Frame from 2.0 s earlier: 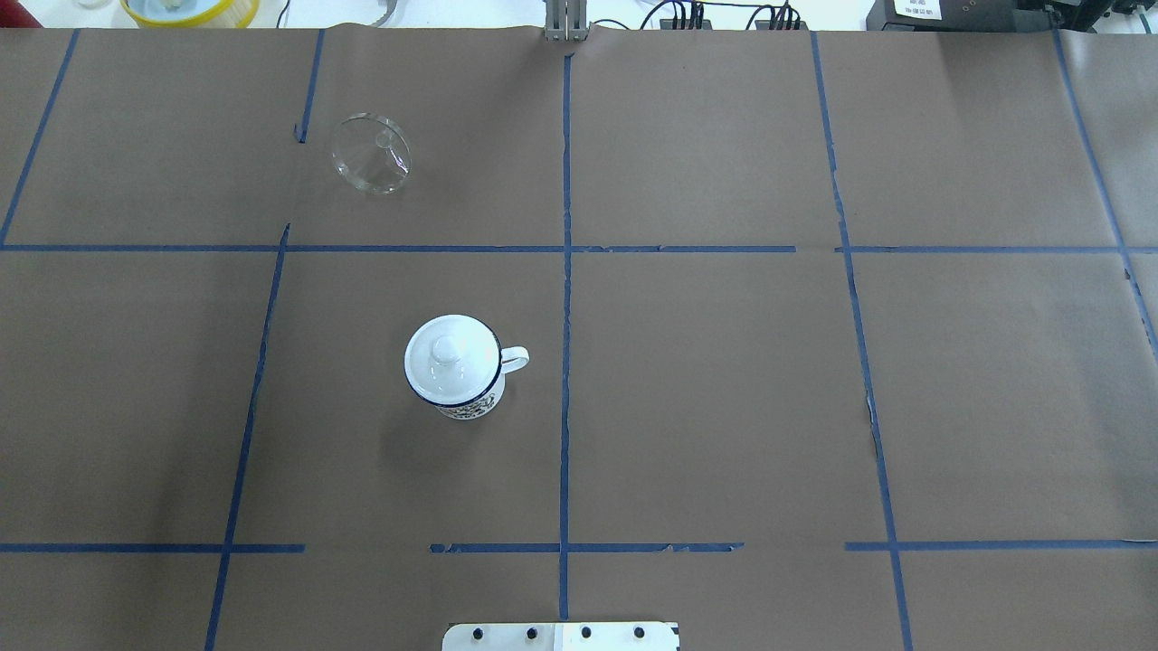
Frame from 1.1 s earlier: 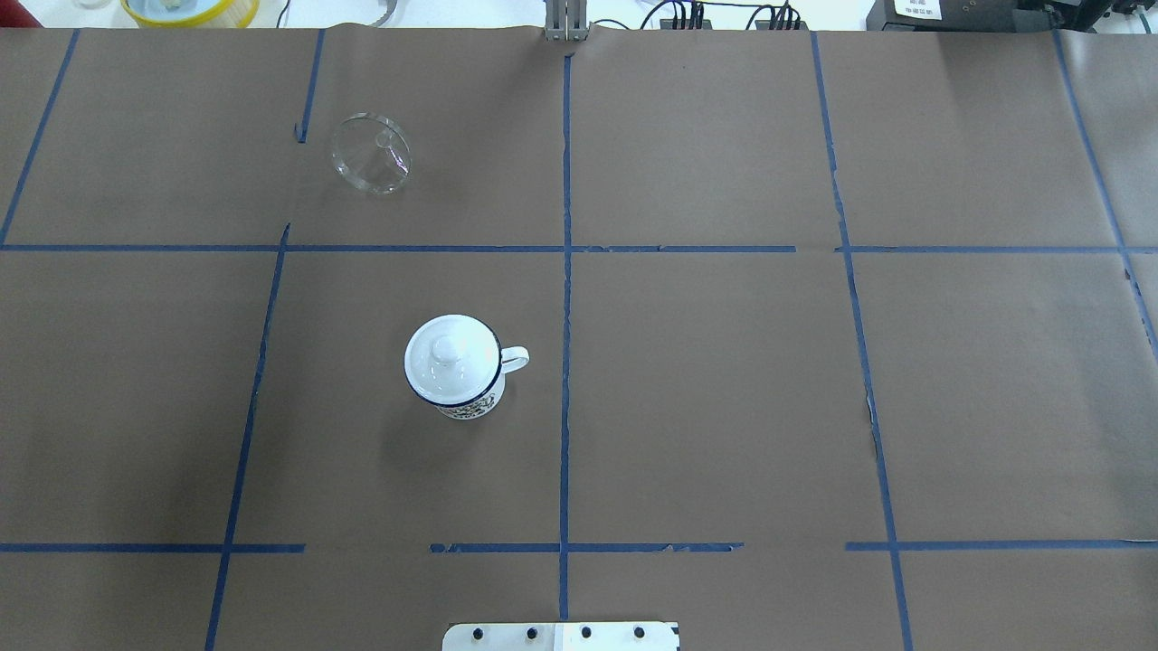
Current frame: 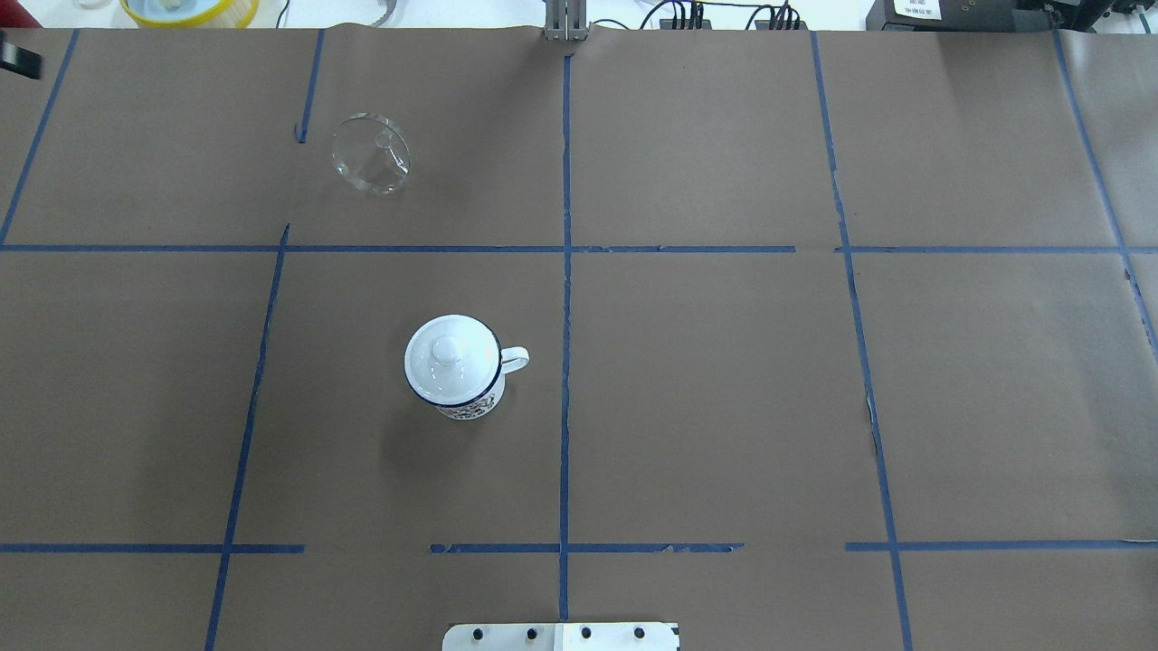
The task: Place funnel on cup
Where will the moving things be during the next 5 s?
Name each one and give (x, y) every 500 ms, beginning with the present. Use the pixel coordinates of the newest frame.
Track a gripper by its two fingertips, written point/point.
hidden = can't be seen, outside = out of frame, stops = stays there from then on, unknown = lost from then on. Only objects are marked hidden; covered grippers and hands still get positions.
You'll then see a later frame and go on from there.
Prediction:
white cup lid: (451, 358) (451, 358) (451, 358) (451, 358) (450, 358) (448, 357) (447, 355) (433, 345) (388, 319) (318, 314) (319, 315)
robot's left gripper: (149, 145)/(218, 139) (350, 268)/(428, 248) (409, 331)/(485, 309) (413, 343)/(488, 322) (413, 351)/(488, 331) (428, 351)/(476, 339) (433, 350)/(463, 343) (415, 324)/(446, 317) (301, 305)/(335, 302) (265, 302)/(297, 302) (301, 303)/(328, 304)

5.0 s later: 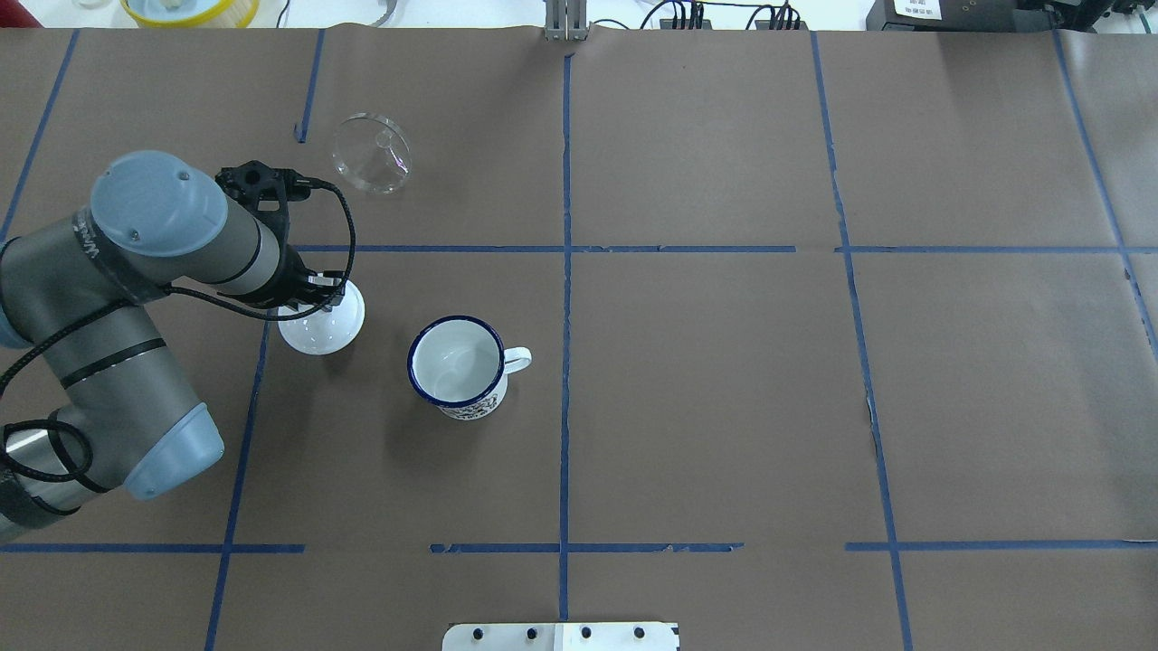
clear glass funnel: (371, 154) (371, 154) (371, 154) (371, 154) (371, 154) (371, 154) (371, 154) (371, 154) (372, 147) (381, 131) (390, 132)
robot's left gripper: (302, 304)/(328, 305) (307, 316)/(333, 317) (294, 312)/(352, 313) (334, 273)/(398, 242) (367, 216)/(395, 153) (369, 192)/(381, 126) (353, 145)/(359, 81) (361, 136)/(367, 72) (370, 112)/(374, 87) (373, 95)/(374, 92) (403, 74)/(403, 72)

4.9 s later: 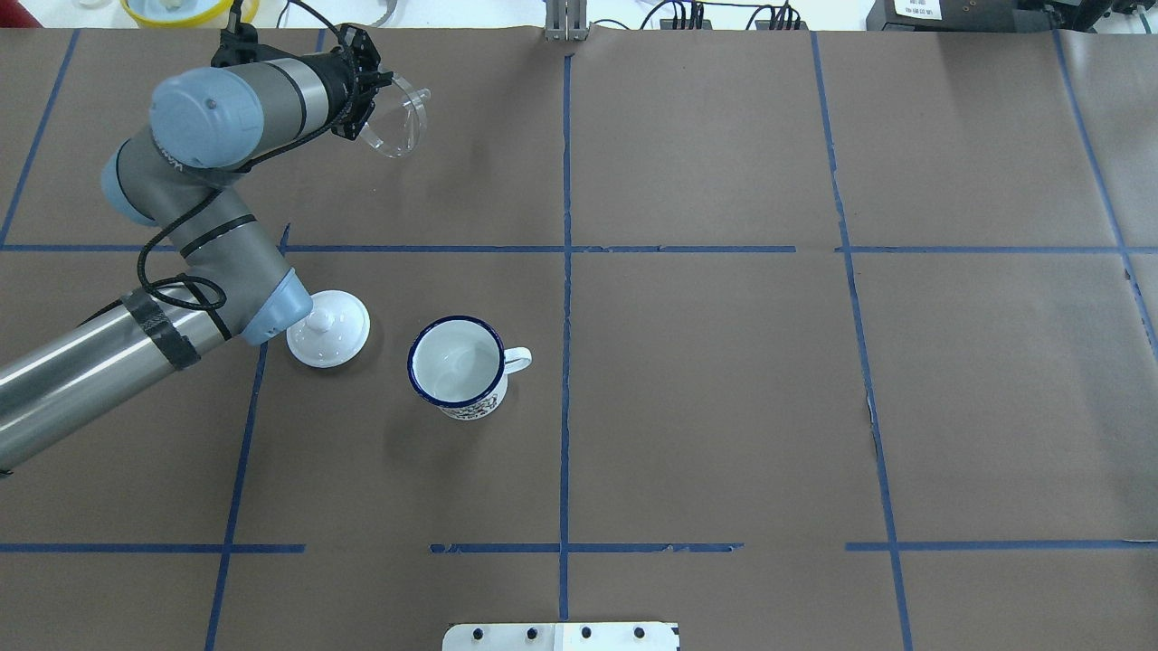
clear glass funnel: (391, 118) (385, 184) (379, 251) (378, 311) hidden hidden hidden hidden hidden hidden (449, 358)
robot's left gripper: (392, 75)/(393, 73) (418, 79)/(419, 77) (411, 150)/(413, 147) (415, 272)/(418, 270) (463, 279)/(466, 278) (485, 311)/(487, 310) (492, 336)/(495, 335) (492, 335)/(494, 335) (491, 334)/(493, 333) (471, 337)/(511, 322) (361, 261)/(447, 248)

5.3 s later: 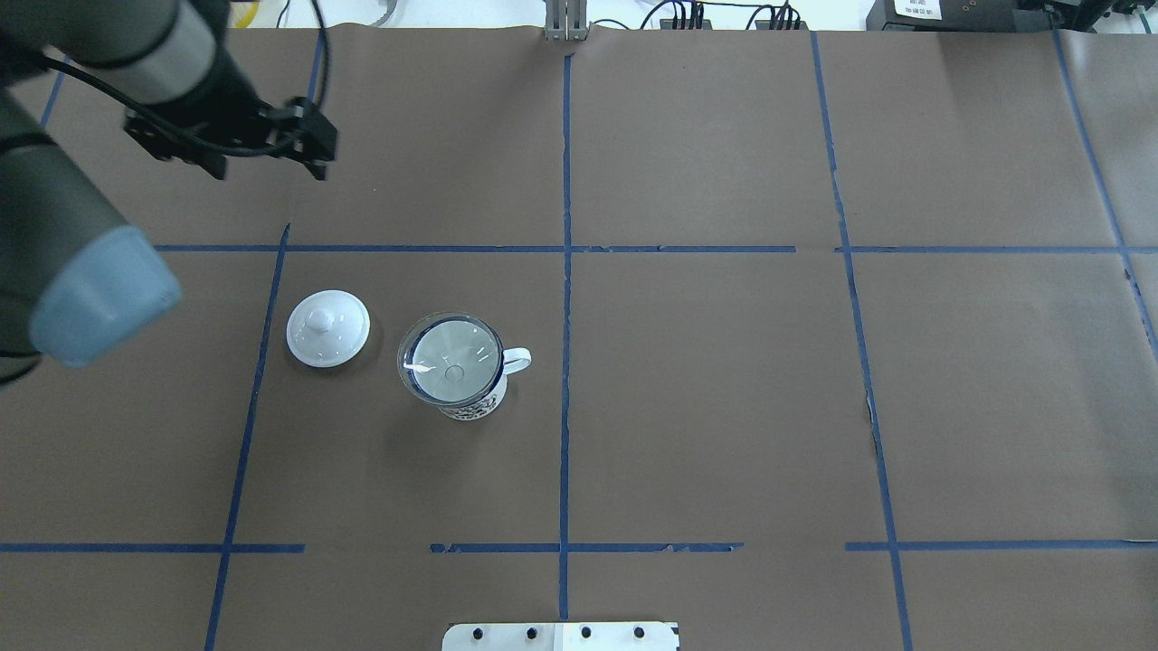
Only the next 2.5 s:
robot's left gripper: (213, 165)/(305, 168) outside outside outside outside outside

